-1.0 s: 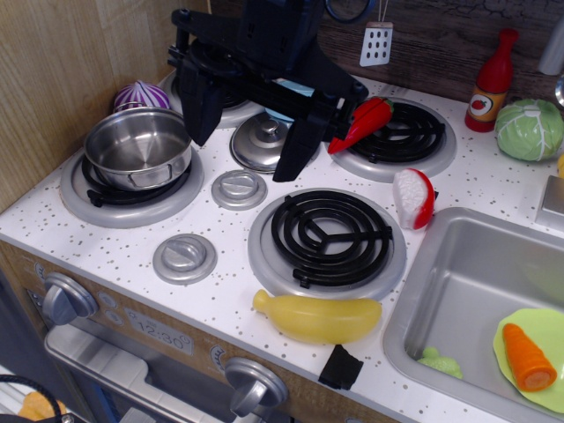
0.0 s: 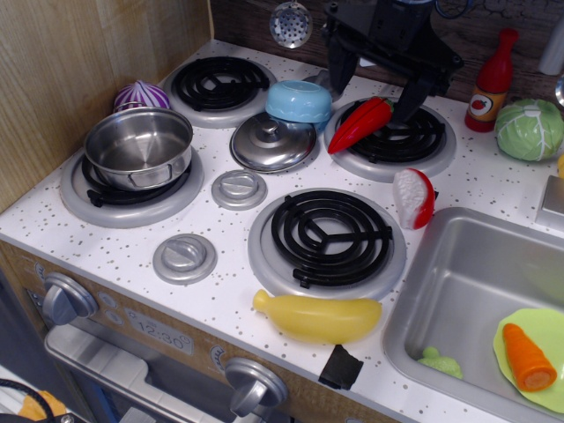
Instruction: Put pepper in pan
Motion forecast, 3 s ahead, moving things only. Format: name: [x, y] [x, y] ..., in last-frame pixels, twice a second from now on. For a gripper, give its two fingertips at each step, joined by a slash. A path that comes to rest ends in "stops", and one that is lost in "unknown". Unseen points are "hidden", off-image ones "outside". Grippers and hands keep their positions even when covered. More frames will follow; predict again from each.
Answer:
red chili pepper: [362, 123] [362, 123] [362, 123] [348, 113] [325, 95] [231, 97] [132, 114]
black robot gripper: [337, 93]/[398, 123] [343, 96]/[395, 121] [347, 113]/[397, 131] [333, 111]/[377, 129] [312, 94]/[349, 113] [221, 93]/[260, 114] [123, 108]/[167, 129]

